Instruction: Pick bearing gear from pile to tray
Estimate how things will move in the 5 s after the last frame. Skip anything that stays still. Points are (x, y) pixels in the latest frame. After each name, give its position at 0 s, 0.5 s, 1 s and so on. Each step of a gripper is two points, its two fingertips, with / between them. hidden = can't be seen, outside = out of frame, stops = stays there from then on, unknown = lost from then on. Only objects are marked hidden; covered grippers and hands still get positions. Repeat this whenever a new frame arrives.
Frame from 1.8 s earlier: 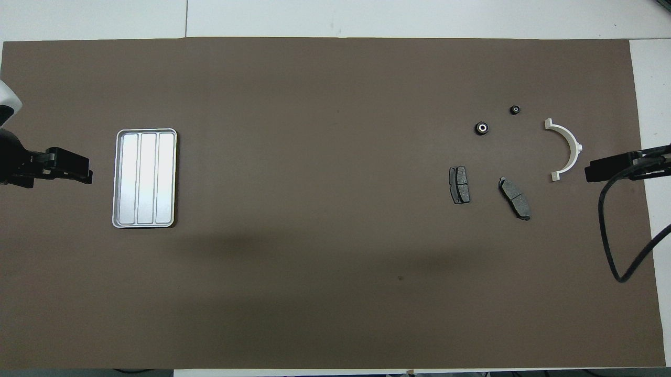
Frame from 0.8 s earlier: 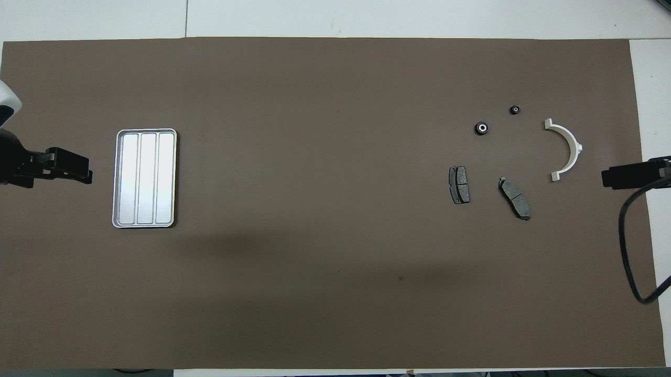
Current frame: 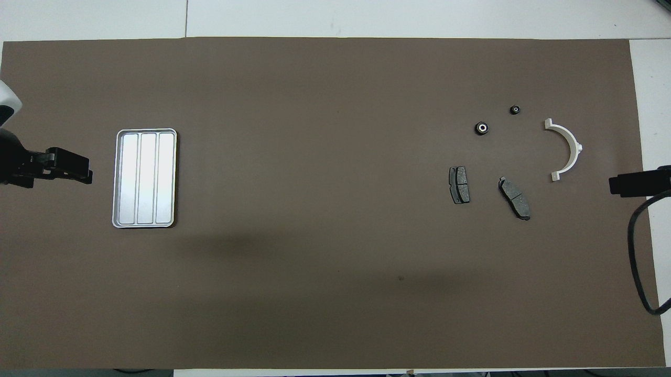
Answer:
robot's right gripper: outside/(616, 185) (616, 169)/(563, 175) (558, 147)/(516, 151) (527, 138)/(489, 141) (505, 125)/(469, 128) (501, 125)/(465, 125) (501, 127)/(468, 125) (499, 130)/(470, 127) (492, 131)/(475, 130) (493, 134)/(479, 133) (507, 126)/(490, 126)

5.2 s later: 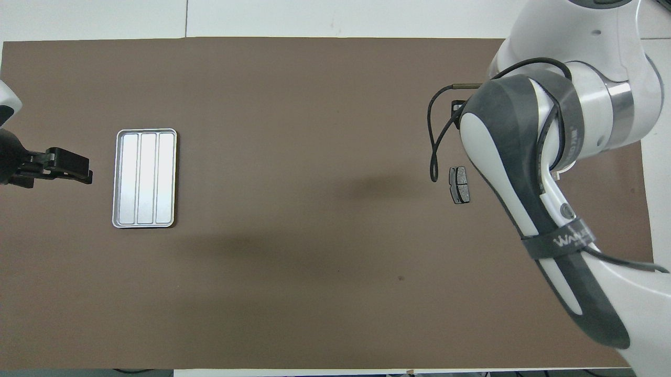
robot's left gripper: (85, 176)/(29, 181) (85, 176)/(29, 181) (85, 176)/(29, 181) (85, 176)/(29, 181) (85, 176)/(29, 181) (85, 177)/(29, 181) (87, 177)/(31, 181) (147, 168)/(93, 177) (282, 159)/(241, 175) (320, 176)/(288, 193) (318, 177)/(288, 193)
robot's right gripper: (487, 134)/(469, 133) (380, 166)/(363, 158) (320, 186)/(307, 177) (308, 188)/(297, 179) (310, 192)/(300, 183) (334, 188)/(305, 164) (466, 128)/(420, 117) (553, 110)/(510, 112) (553, 111)/(514, 116) (538, 111)/(502, 115) (536, 109)/(499, 111)

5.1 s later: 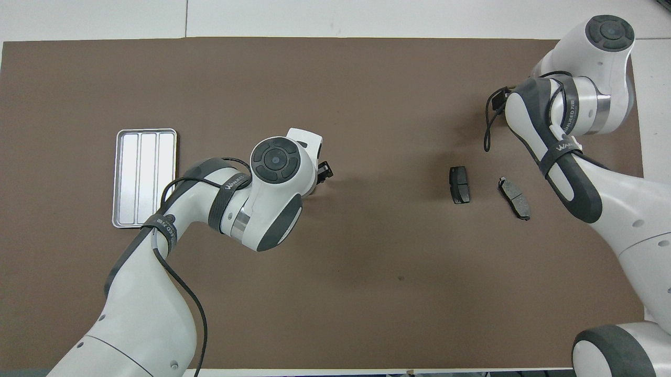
larger black bearing gear: hidden hidden hidden hidden hidden (176, 182) (139, 192) (139, 199) (144, 204) stops
robot's left gripper: (317, 178)/(288, 193) (318, 180)/(292, 194) (318, 180)/(293, 193) (313, 181)/(300, 188) (286, 176)/(272, 182) (177, 182)/(161, 184) (135, 189)/(120, 190) (147, 199)/(132, 200) (151, 202)/(132, 203) (153, 185)/(115, 188) (174, 162)/(134, 170)
robot's right gripper: (535, 108)/(499, 110) (533, 108)/(497, 110) (521, 109)/(499, 109) (531, 110)/(513, 109) (528, 110)/(519, 110) (526, 115)/(517, 115) (509, 127)/(497, 125) (375, 180)/(364, 172) (317, 199)/(309, 191) (302, 202)/(296, 195) (304, 198)/(297, 191)

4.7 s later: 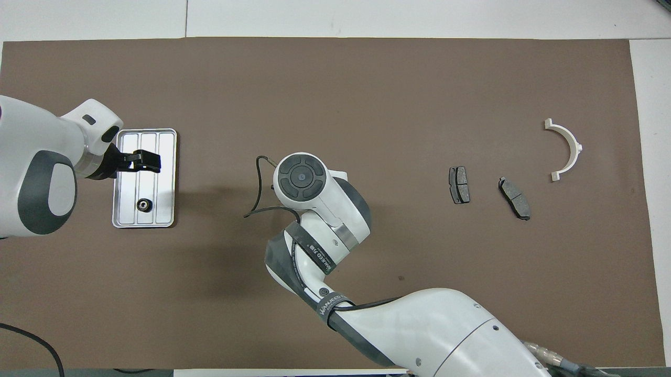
smaller black bearing gear: hidden hidden hidden hidden hidden hidden hidden (178, 162) (148, 166) stops
robot's left gripper: (155, 166)/(114, 172) (180, 162)/(140, 171) (234, 166)/(196, 179) (307, 191)/(276, 203) (307, 190)/(283, 201) (306, 192)/(289, 200) (270, 177)/(262, 180) (159, 160)/(150, 161) (147, 164)/(138, 166) (147, 166)/(138, 168) (154, 165)/(131, 170)
robot's right gripper: (303, 198)/(296, 191) (314, 201)/(298, 184) (376, 159)/(342, 131) (535, 107)/(484, 106) (577, 106)/(520, 113) (602, 115)/(542, 122) (638, 159)/(577, 167) (638, 172)/(578, 179) stops

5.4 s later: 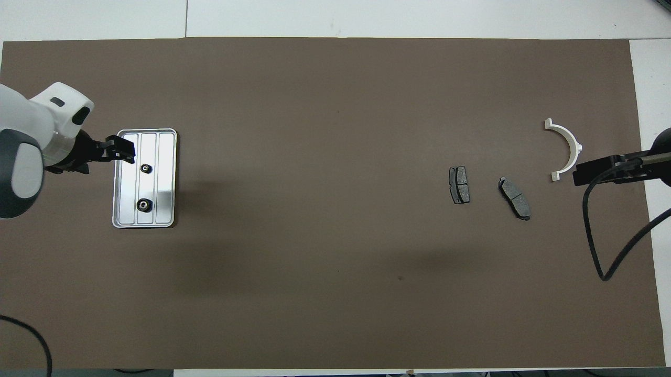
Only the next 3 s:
robot's left gripper: (129, 157)/(87, 167) (85, 190)/(31, 202) (98, 174)/(45, 184) (99, 170)/(46, 180) (93, 166)/(39, 176) (95, 167)/(41, 174) (106, 166)/(52, 172)

